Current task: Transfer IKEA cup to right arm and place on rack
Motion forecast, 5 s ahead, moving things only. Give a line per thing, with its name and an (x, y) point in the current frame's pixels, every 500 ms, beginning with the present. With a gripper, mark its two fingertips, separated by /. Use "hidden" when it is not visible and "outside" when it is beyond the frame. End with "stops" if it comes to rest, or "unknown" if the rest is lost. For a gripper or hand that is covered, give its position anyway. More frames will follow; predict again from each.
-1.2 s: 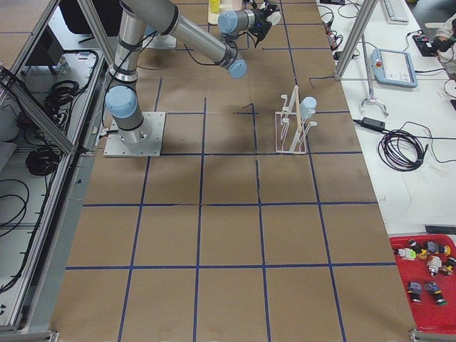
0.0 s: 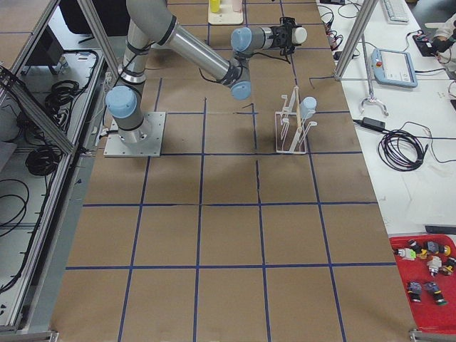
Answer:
white IKEA cup: (299, 35) (309, 56) (317, 76) (319, 90) (321, 105) (321, 116) (317, 121) (312, 127) (310, 130) stops
robot's left gripper: outside/(276, 1) (264, 1)/(266, 8) outside outside outside stops
robot's right gripper: (301, 28)/(300, 44) (312, 46)/(314, 61) (323, 69)/(326, 81) (326, 92)/(329, 104) (327, 104)/(330, 116) (328, 108)/(330, 120) (323, 112)/(326, 124) (322, 112)/(325, 125) (323, 106)/(326, 123) (326, 88)/(330, 105) (310, 79)/(313, 96)

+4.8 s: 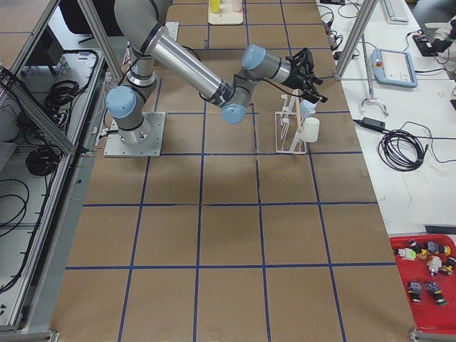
robot's right gripper: (320, 82)/(324, 99) (293, 71)/(296, 88) (263, 57)/(263, 75) (238, 44)/(241, 60) (232, 42)/(235, 56) (231, 43)/(233, 57) stops

